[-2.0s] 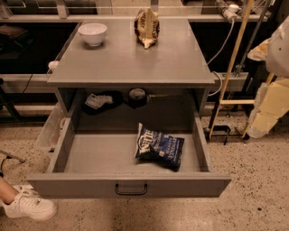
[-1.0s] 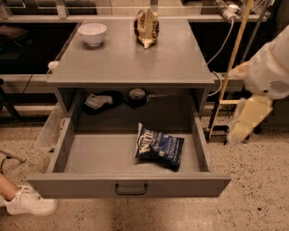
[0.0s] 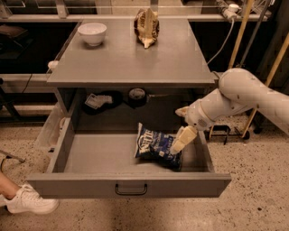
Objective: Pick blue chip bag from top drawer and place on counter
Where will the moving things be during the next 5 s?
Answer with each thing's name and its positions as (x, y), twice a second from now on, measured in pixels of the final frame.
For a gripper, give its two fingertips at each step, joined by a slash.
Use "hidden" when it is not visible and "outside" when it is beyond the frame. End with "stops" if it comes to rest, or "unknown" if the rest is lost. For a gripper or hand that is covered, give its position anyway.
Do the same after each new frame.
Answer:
blue chip bag: (160, 147) (160, 147) (160, 147) (158, 145) (159, 144) (160, 142) (162, 137) (170, 119) (182, 103) (182, 87) (168, 82)
robot gripper: (173, 152)/(177, 112) (169, 153)/(174, 114) (156, 157)/(164, 118) (150, 157)/(160, 122) (150, 153)/(158, 129) (151, 148)/(157, 134) (154, 141)/(158, 132) (162, 123)/(165, 114) (173, 106)/(177, 97) (171, 91)/(175, 82) (158, 87)/(162, 78)

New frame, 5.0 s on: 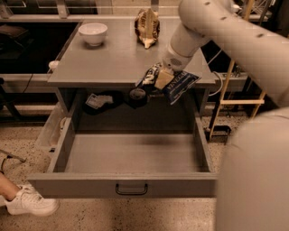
blue chip bag: (168, 82) (165, 82) (166, 78) (169, 71) (175, 63) (180, 50) (184, 28) (183, 29) (182, 26) (182, 50) (181, 57)
robot gripper: (158, 87)/(162, 78) (156, 88)/(159, 79) (157, 84)/(160, 75) (159, 77)/(163, 68) (165, 69)/(168, 60) (169, 56)/(172, 47) (172, 33)/(175, 25) (172, 32)/(175, 25) (172, 27)/(175, 20) (172, 52)/(176, 44) (173, 59)/(176, 51)

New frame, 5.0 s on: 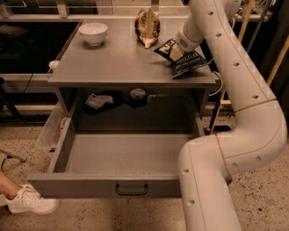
blue chip bag: (181, 57) (181, 57) (181, 57) (182, 57) (183, 51) (181, 51) stops
robot gripper: (173, 59)/(176, 51) (173, 59)/(176, 51) (172, 60)/(176, 51) (167, 65)/(177, 42) (163, 69)/(177, 33) (159, 62)/(173, 28) (152, 50)/(165, 15) (148, 48)/(162, 13) (141, 42)/(154, 6) (122, 16)/(136, 0) outside

